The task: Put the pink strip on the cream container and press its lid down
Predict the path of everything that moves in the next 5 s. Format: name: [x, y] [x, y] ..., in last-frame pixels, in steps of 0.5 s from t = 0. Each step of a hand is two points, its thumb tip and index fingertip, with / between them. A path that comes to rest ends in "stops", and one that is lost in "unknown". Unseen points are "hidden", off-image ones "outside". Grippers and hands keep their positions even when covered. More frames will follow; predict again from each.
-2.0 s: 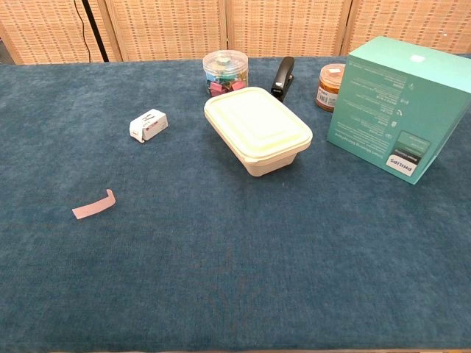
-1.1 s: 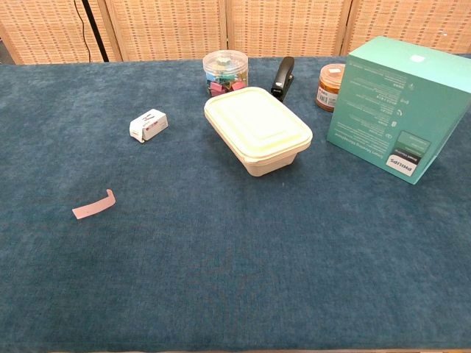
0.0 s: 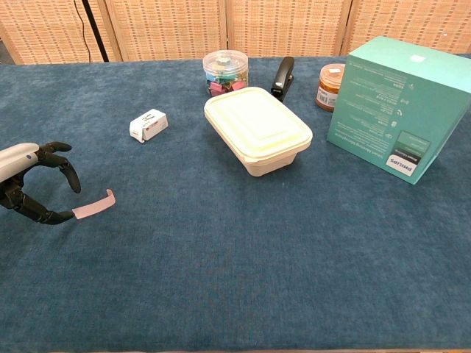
pink strip: [96, 207] [96, 207] [96, 206] [97, 205] [98, 205] [99, 198] [103, 135] [140, 73] [192, 63] [237, 80] [247, 95]
left robot hand: [73, 214]/[78, 191] [84, 219]/[85, 202] [84, 215]/[86, 203] [88, 216]/[90, 203] [88, 210]/[92, 201] [88, 201]/[91, 194] [89, 132]/[95, 128] [128, 60]/[135, 63] [185, 49]/[191, 54] [232, 66]/[237, 69] [243, 82]/[249, 81]

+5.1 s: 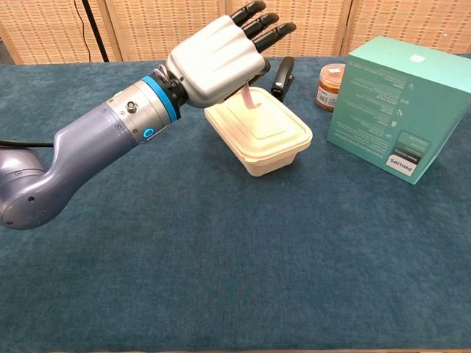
pink strip: [247, 97] [246, 105] stops
left robot hand: [244, 85]/[249, 82] [246, 84]/[294, 44] [218, 77]/[275, 3] [110, 61]/[159, 0] outside outside outside outside outside outside outside
right robot hand: outside outside outside outside outside [419, 96]/[408, 0] [380, 110]/[350, 22] [313, 131]/[255, 59] [282, 115]/[245, 81] [268, 115]/[241, 100] [272, 120]/[247, 108]

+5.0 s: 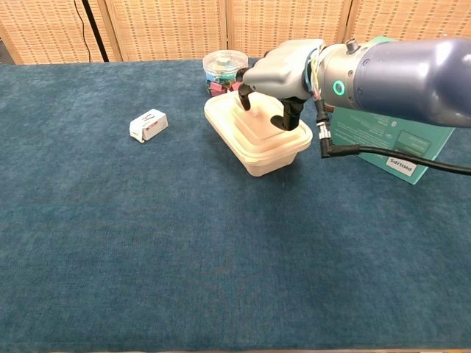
pink strip: [244, 107] [249, 107] [255, 108] [255, 109] [255, 110] [253, 112] [250, 112] stops
right robot hand: [272, 120]/[247, 109] [280, 122]/[258, 114] [286, 120]/[265, 114] [288, 120]/[269, 115] [288, 120]/[270, 115] [285, 123]/[267, 118] [281, 122]/[264, 119] [277, 120]/[261, 117] [272, 123]/[256, 120] [270, 123]/[256, 120] [276, 117]/[261, 113]

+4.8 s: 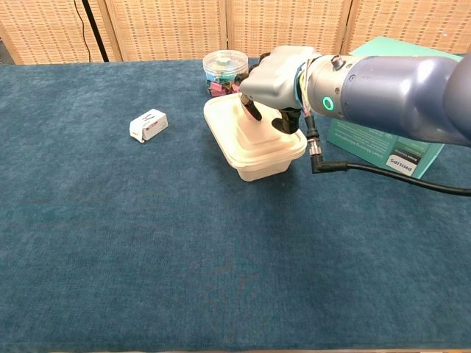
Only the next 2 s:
right robot hand: [274, 122]/[260, 119] [279, 110]/[263, 104] [305, 97]/[249, 24] [382, 84]/[361, 0] outside

